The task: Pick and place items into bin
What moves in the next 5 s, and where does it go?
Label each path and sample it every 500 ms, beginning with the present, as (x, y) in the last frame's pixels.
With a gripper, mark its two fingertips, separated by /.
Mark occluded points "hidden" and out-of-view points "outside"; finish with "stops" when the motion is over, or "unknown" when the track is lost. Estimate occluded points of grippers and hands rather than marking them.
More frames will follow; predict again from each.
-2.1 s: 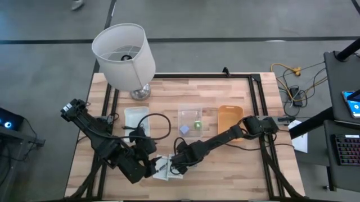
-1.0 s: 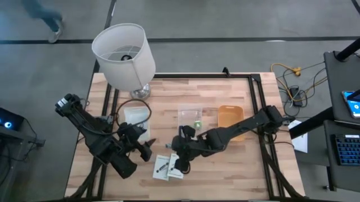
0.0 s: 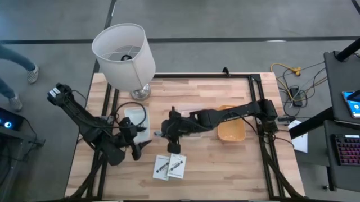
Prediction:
small silver adapter: (159, 134) (159, 134) (158, 133) (158, 132) (158, 131) (157, 130) (147, 128) hidden hidden hidden hidden
robot's left gripper: (147, 129)/(152, 140) (155, 129)/(159, 140) (157, 130)/(161, 140) (159, 130)/(162, 136) (159, 127)/(161, 131) (158, 128)/(159, 130) (150, 125)/(150, 126) (135, 125)/(135, 126) (133, 123)/(137, 131) (153, 141)/(156, 152) (161, 169)/(164, 178)
robot's right gripper: (162, 136)/(162, 136) (163, 138)/(163, 138) (162, 135)/(162, 135) (160, 135)/(160, 135) (162, 135)/(162, 134) (161, 135)/(161, 133) (174, 133)/(176, 128) (175, 134)/(177, 128) (175, 139)/(177, 133) (184, 157)/(183, 150) (184, 173)/(185, 167)

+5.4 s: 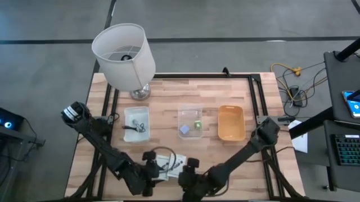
flat white product box: (177, 167) (177, 166) (177, 166) (178, 160) (179, 157) (179, 157) (178, 158) (176, 159) (174, 158) (175, 153) (176, 153)
flat white product box: (162, 168) (162, 168) (162, 168) (161, 166) (160, 165) (159, 165) (158, 165) (157, 165) stops
robot's left gripper: (164, 171)/(164, 180) (160, 166)/(160, 174) (163, 160)/(162, 168) (168, 164)/(167, 172) (170, 154)/(171, 161) (170, 151)/(171, 157) (172, 151)/(173, 158) (170, 152)/(172, 159) (166, 152)/(167, 158) (169, 146)/(171, 153) (170, 146)/(172, 152)
robot's right gripper: (180, 183)/(181, 176) (175, 181)/(176, 173) (172, 181)/(174, 172) (174, 170)/(176, 162) (182, 164)/(186, 156) (189, 168)/(192, 164) (188, 153)/(192, 151) (181, 154)/(186, 152) (173, 157)/(178, 154) (172, 154)/(176, 151) (177, 153)/(182, 150)

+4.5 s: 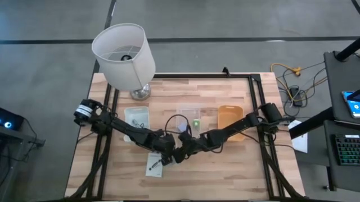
flat white product box: (175, 153) (176, 153) (177, 152) (194, 145) (214, 136) (233, 126) (230, 127) stops
robot's left gripper: (169, 146)/(171, 153) (170, 146)/(172, 152) (171, 145)/(174, 151) (171, 140)/(173, 147) (171, 139)/(173, 146) (171, 140)/(174, 146) (167, 141)/(170, 148) (149, 156)/(152, 162) (142, 160)/(147, 164) (143, 166)/(147, 169) (146, 164)/(150, 166)
robot's right gripper: (172, 154)/(176, 151) (177, 153)/(182, 150) (179, 152)/(181, 151) (192, 152)/(193, 152) (237, 126)/(238, 126) (235, 126)/(236, 126) (233, 123)/(239, 124) (213, 139)/(218, 136) (188, 164)/(193, 160) (167, 175)/(172, 171) (158, 173)/(163, 169)

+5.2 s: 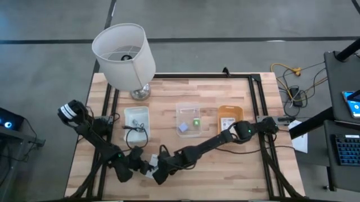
flat white product box: (155, 167) (156, 168) (158, 168) (159, 168) (160, 168) (160, 168) (160, 168) (160, 168) (158, 167) (171, 159) (194, 146)
robot's left gripper: (149, 165)/(153, 167) (152, 166)/(156, 167) (159, 164)/(161, 166) (158, 164)/(161, 167) (157, 165)/(159, 168) (157, 165)/(159, 168) (157, 165)/(159, 168) (157, 165)/(160, 168) (157, 165)/(160, 168) (158, 163)/(158, 168) (156, 158)/(157, 163)
robot's right gripper: (157, 174)/(162, 170) (161, 174)/(166, 170) (161, 174)/(166, 169) (162, 171)/(167, 166) (164, 168)/(169, 163) (173, 160)/(174, 152) (171, 160)/(168, 153) (168, 164)/(164, 157) (166, 163)/(164, 160) (171, 159)/(171, 158) (196, 144)/(196, 143)

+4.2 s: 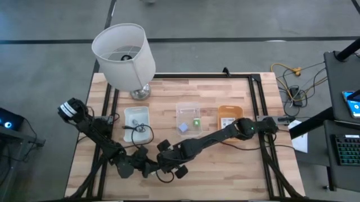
flat white product box: (157, 166) (180, 154) (203, 141) (219, 132) (224, 130) (230, 127) stops
robot's left gripper: (157, 164)/(160, 168) (156, 158)/(157, 163) (156, 159)/(157, 163) (156, 158)/(157, 163) (156, 158)/(158, 163) (156, 158)/(158, 163) (161, 149)/(159, 154) (151, 131)/(149, 137) (157, 121)/(154, 128) (144, 118)/(141, 124) (142, 124)/(139, 130)
robot's right gripper: (166, 162)/(166, 161) (179, 152)/(179, 152) (205, 138)/(206, 138) (238, 125)/(239, 125) (237, 126)/(239, 125) (226, 131)/(233, 128) (215, 145)/(218, 138) (224, 131)/(228, 126) (223, 125)/(220, 118) (235, 115)/(233, 109) (232, 120)/(230, 114)

